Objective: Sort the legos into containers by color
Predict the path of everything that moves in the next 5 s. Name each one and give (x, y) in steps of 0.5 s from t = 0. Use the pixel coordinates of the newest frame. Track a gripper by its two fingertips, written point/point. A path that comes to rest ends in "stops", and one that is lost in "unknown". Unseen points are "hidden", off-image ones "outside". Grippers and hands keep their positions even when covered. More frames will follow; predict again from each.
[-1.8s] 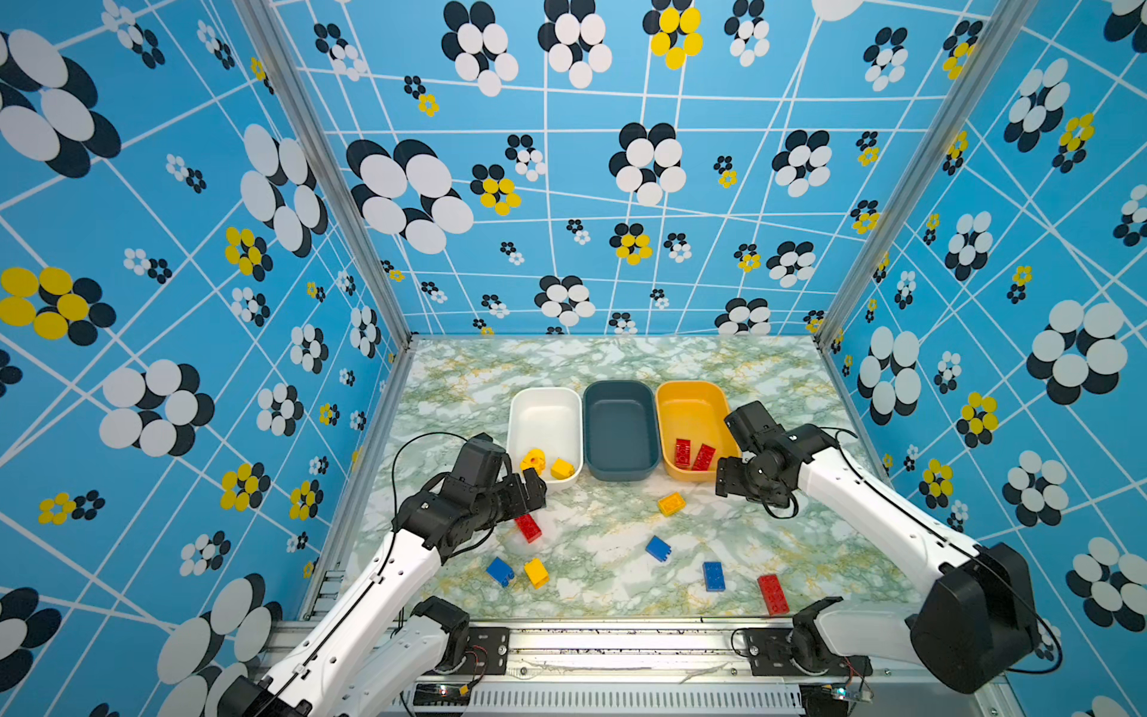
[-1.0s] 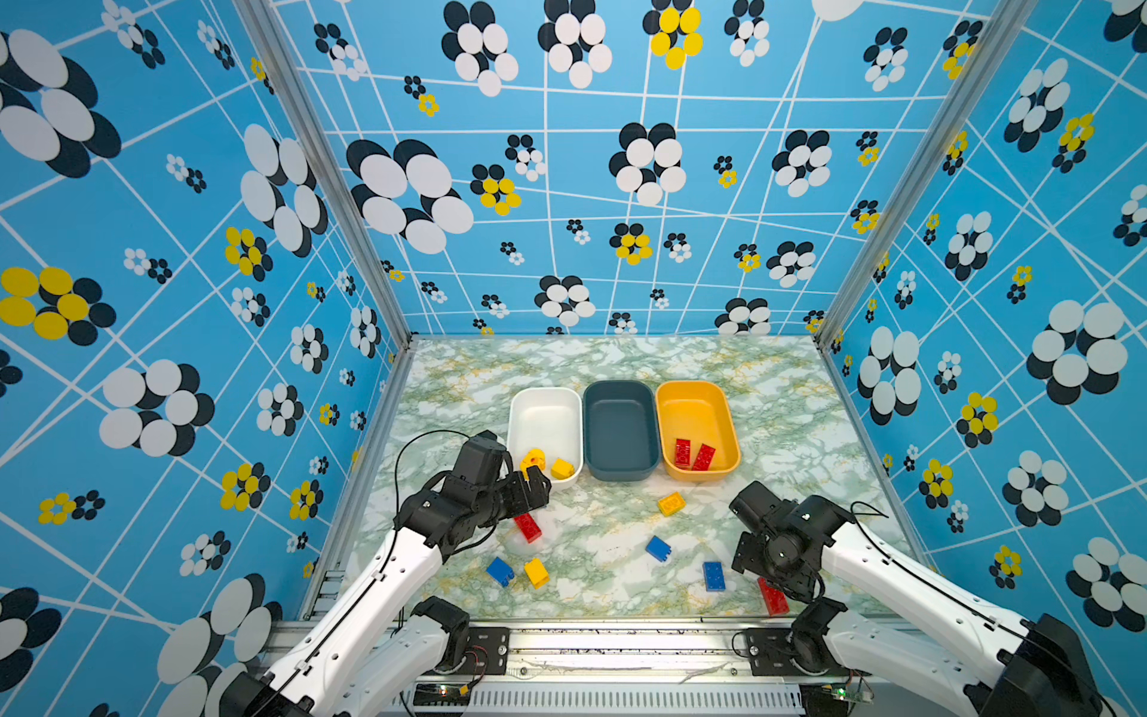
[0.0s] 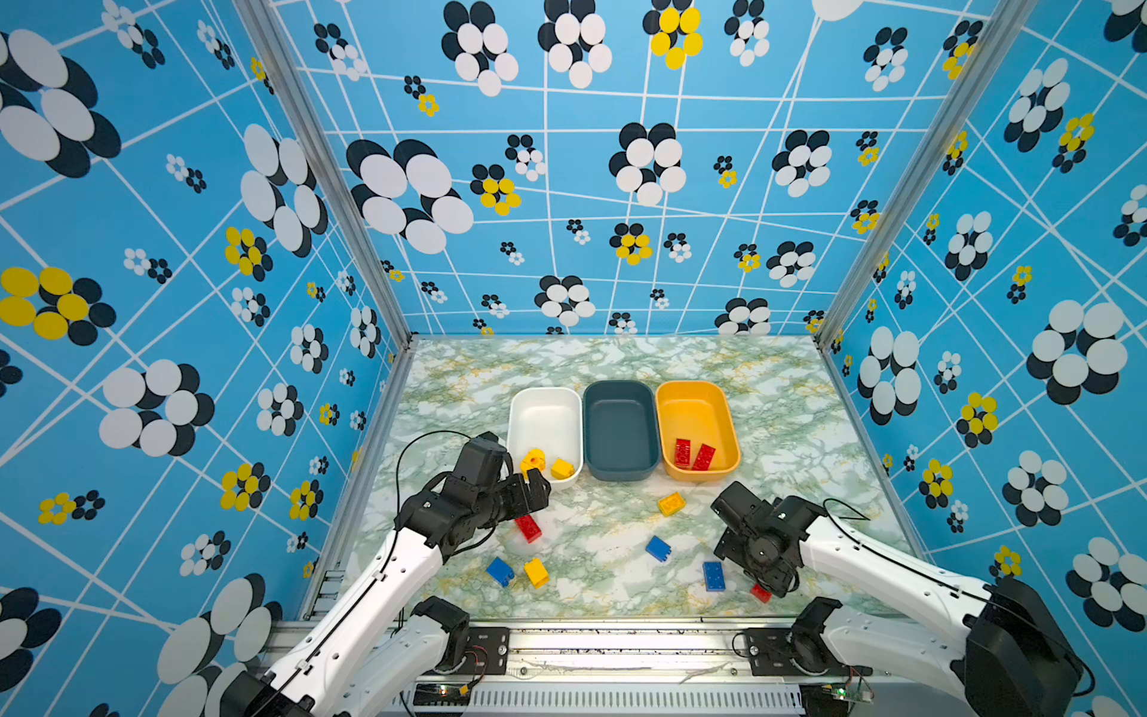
long red lego brick: (765, 586) (756, 570) (752, 568) (748, 568) (729, 517) (713, 470) (696, 433) (692, 426) stops
robot's left gripper: (507, 502)/(549, 487) (507, 502)/(549, 486) (508, 502)/(550, 486) (509, 500)/(551, 484) (509, 500)/(551, 484) (508, 500)/(550, 485) (500, 512)/(543, 494) (498, 517)/(541, 498) (494, 537)/(537, 517) (495, 540)/(535, 522) (515, 534)/(550, 520)
robot's right gripper: (727, 554)/(766, 580) (717, 523)/(756, 547) (741, 559)/(776, 579) (741, 559)/(756, 569) (724, 510)/(738, 518) (708, 445)/(722, 450) (690, 427)/(703, 429) (686, 415)/(709, 419) (688, 415)/(718, 421) (694, 445)/(731, 455) (697, 465)/(735, 477)

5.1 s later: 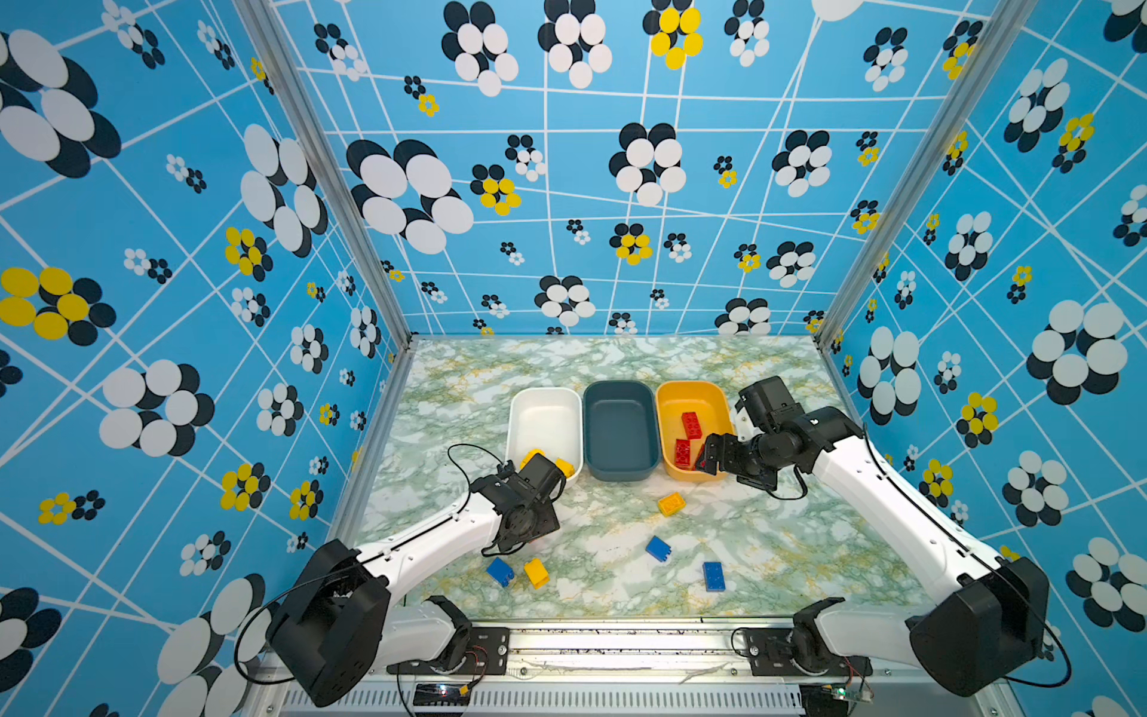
robot's left gripper: (516, 535)/(548, 522) (522, 535)/(547, 525) (529, 536)/(544, 530) (563, 507)/(579, 504) (647, 453)/(663, 453) (679, 430)/(694, 430) (670, 434)/(698, 434) (667, 428)/(701, 429) (632, 449)/(671, 447) (602, 460)/(643, 455) (575, 474)/(617, 465)
robot's right gripper: (697, 466)/(736, 478) (700, 472)/(740, 485) (702, 474)/(744, 487) (714, 479)/(757, 496) (724, 497)/(767, 519) (727, 503)/(769, 528) (727, 504)/(768, 529) (725, 517)/(768, 541) (716, 549)/(762, 567) (706, 560)/(749, 569) (699, 571)/(731, 573)

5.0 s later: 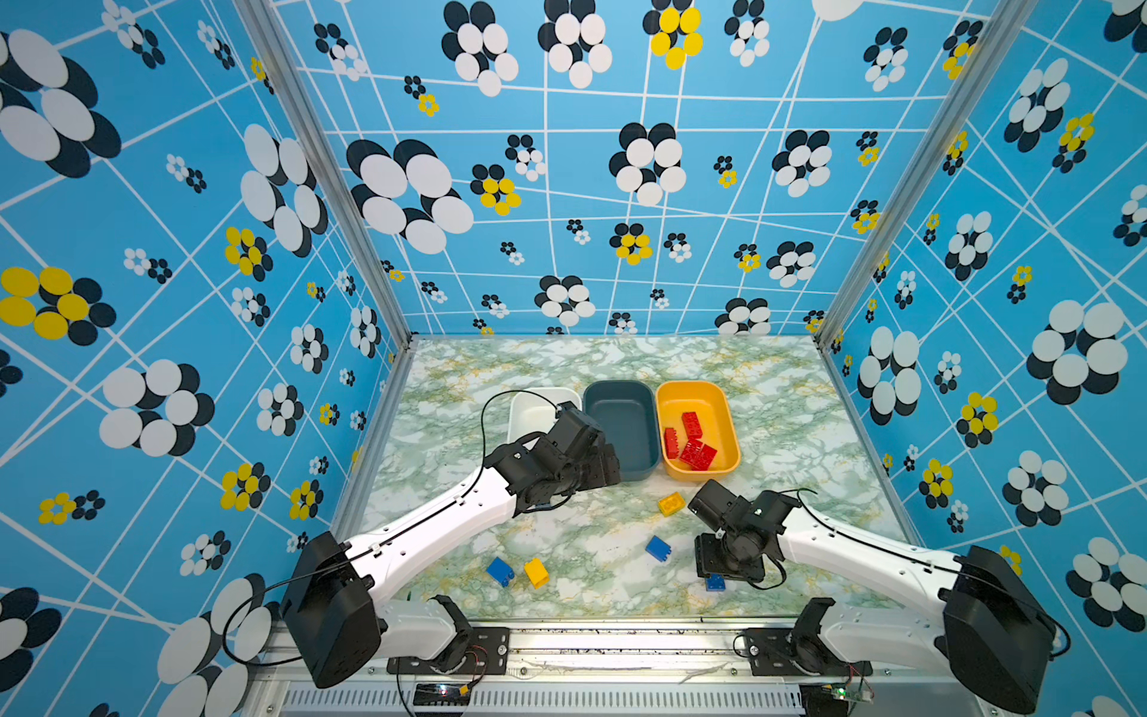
long blue lego brick: (713, 575) (706, 559) (686, 518) (647, 455) (622, 446) (618, 455) stops
robot's left gripper: (576, 473)/(618, 465) (563, 481)/(605, 470) (542, 496)/(585, 483) (518, 515)/(562, 499) (507, 522)/(551, 507) (516, 516)/(553, 508) (531, 509)/(563, 505) (529, 509)/(555, 506) (540, 499)/(555, 498) (549, 512)/(565, 512) (583, 464)/(600, 464)
robot's right gripper: (699, 570)/(732, 573) (702, 572)/(718, 573) (676, 512)/(692, 513) (639, 452)/(653, 451) (612, 441)/(629, 439) (615, 440)/(639, 437) (640, 439)/(666, 438) (656, 439)/(684, 440) (663, 440)/(690, 441) (672, 450)/(699, 453) (688, 481)/(716, 486)

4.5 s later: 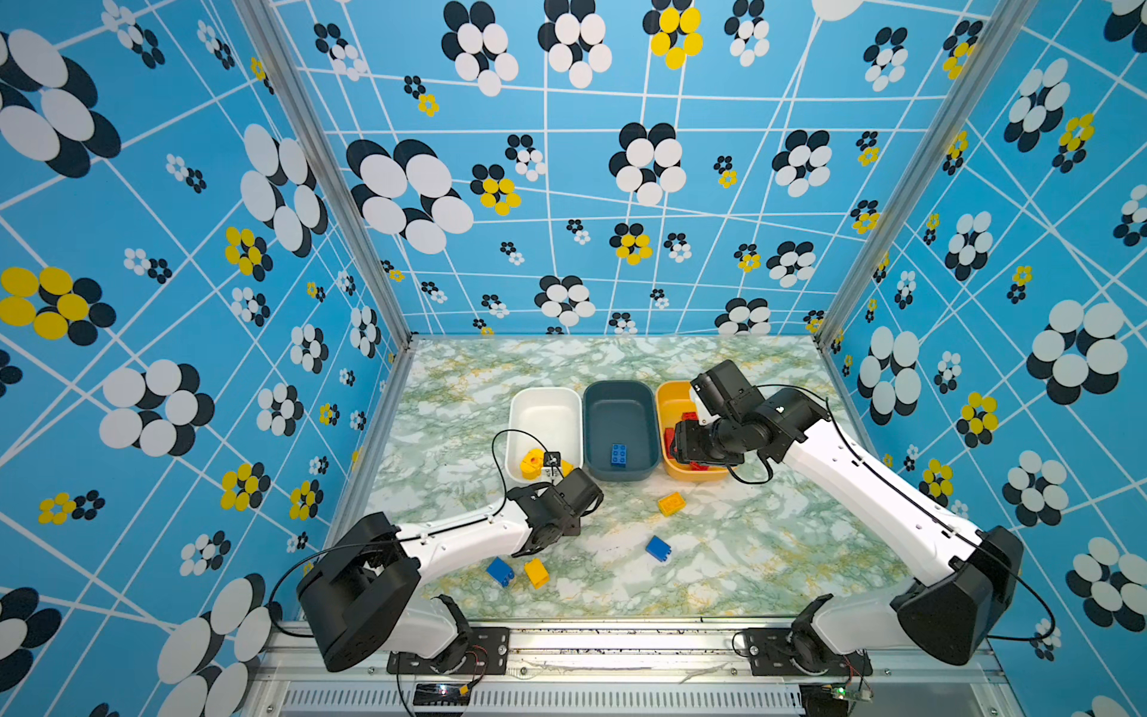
yellow lego brick: (670, 504) (670, 504) (670, 504) (670, 504) (670, 504) (670, 504) (670, 504) (670, 504) (673, 506) (664, 499) (633, 473)
robot's left gripper: (549, 512)/(565, 512) (583, 464)/(600, 464) (603, 435)/(618, 435) (603, 435)/(632, 435) (594, 431)/(630, 430) (559, 456)/(601, 452) (535, 468)/(579, 462) (531, 473)/(576, 466) (526, 475)/(571, 468) (518, 487)/(563, 477) (497, 513)/(543, 500)
robot's right gripper: (672, 450)/(699, 453) (688, 481)/(716, 486) (692, 495)/(720, 502) (692, 504)/(720, 511) (682, 502)/(717, 513) (669, 501)/(705, 517) (660, 486)/(692, 508) (662, 487)/(689, 508) (668, 501)/(685, 513) (672, 505)/(685, 513) (620, 466)/(634, 470)

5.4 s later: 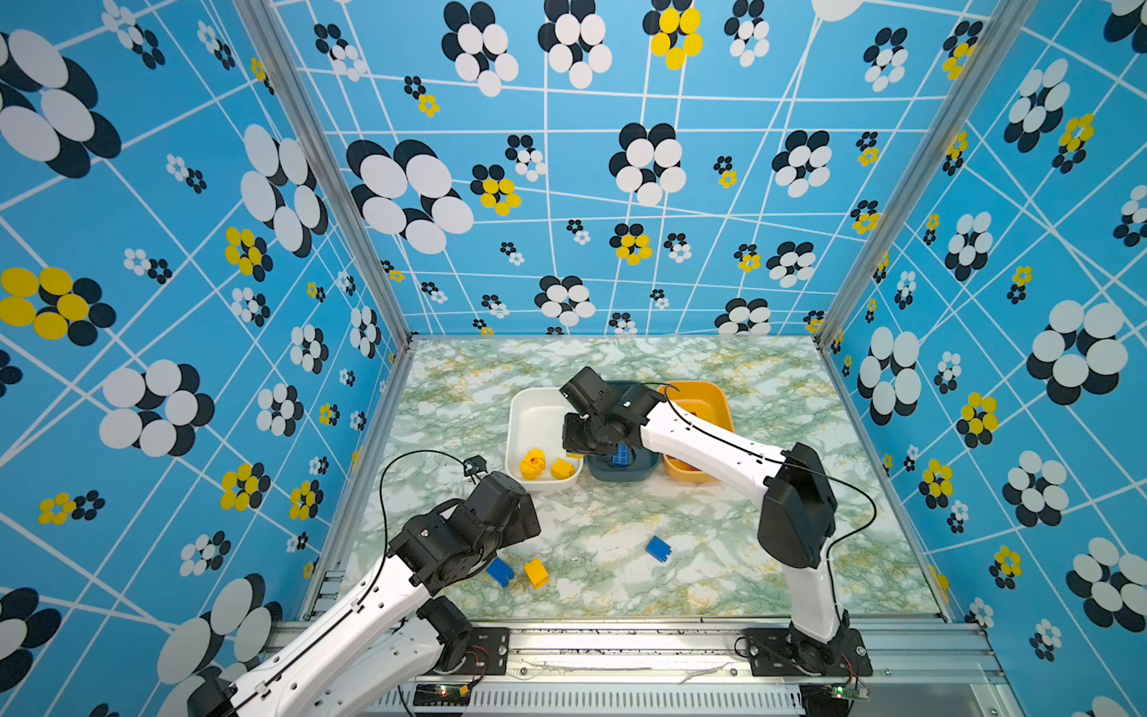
yellow lego brick: (579, 448) (554, 450) (557, 445) (557, 445) (557, 445) (557, 445) (557, 445) hidden (557, 445) stops
robot's left gripper: (486, 526)/(533, 510) (477, 536)/(525, 517) (465, 553)/(512, 529) (468, 573)/(507, 543) (478, 595)/(509, 563) (494, 585)/(515, 561) (501, 558)/(514, 545) (563, 469)/(578, 462) (617, 432)/(632, 429) (616, 427)/(643, 423) (611, 425)/(643, 420)
robot's right gripper: (566, 442)/(580, 443) (537, 446)/(559, 446) (536, 438)/(565, 438) (566, 444)/(602, 443) (620, 474)/(658, 476) (640, 471)/(678, 476) (658, 478)/(697, 485) (686, 499)/(726, 510) (693, 512)/(734, 525) (695, 514)/(735, 529) (688, 521)/(729, 530)

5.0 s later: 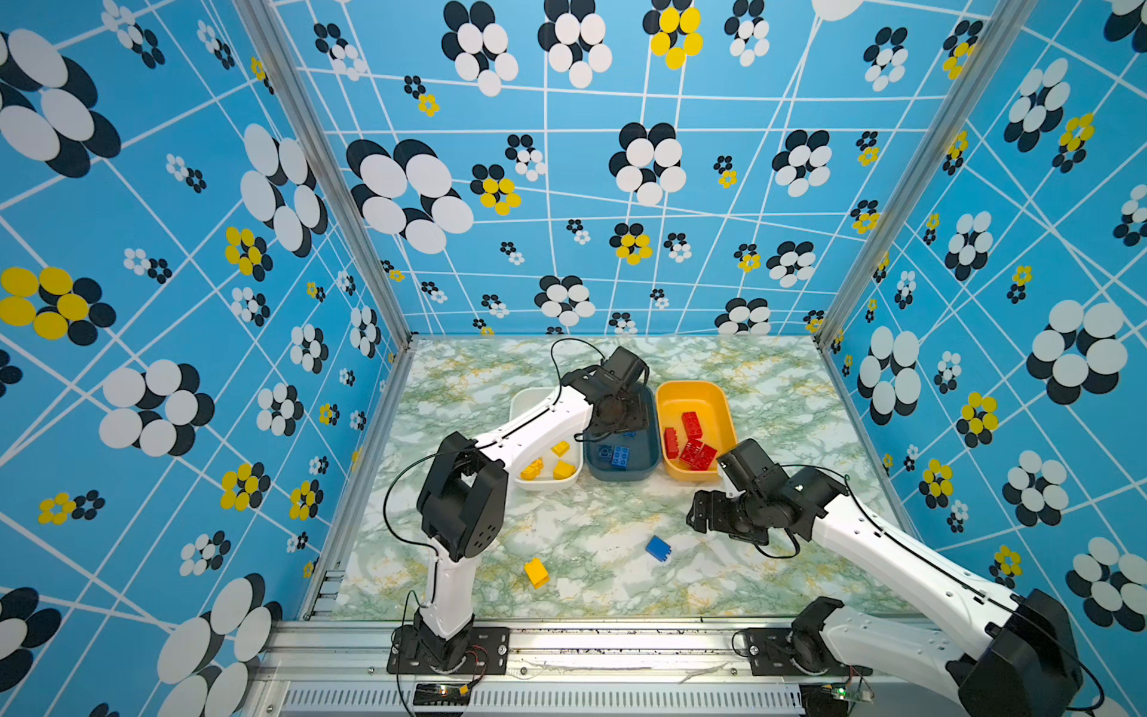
notched blue lego brick: (658, 549) (658, 549) hidden hidden hidden hidden hidden hidden hidden hidden (620, 441)
robot's left gripper: (611, 425)/(643, 420) (586, 449)/(624, 439) (557, 472)/(596, 456) (548, 479)/(588, 461) (546, 480)/(586, 461) (540, 482)/(581, 463) (524, 496)/(566, 476) (515, 511)/(558, 489) (513, 517)/(557, 495) (512, 529)/(557, 507) (516, 549)/(560, 528)
robot's right gripper: (688, 521)/(729, 530) (659, 537)/(696, 525) (652, 559)/(678, 535) (650, 559)/(670, 538) (652, 556)/(663, 543) (643, 534)/(653, 523) (628, 453)/(640, 446) (623, 442)/(635, 436) (613, 443)/(629, 436) (612, 443)/(633, 434) (633, 457)/(661, 447)

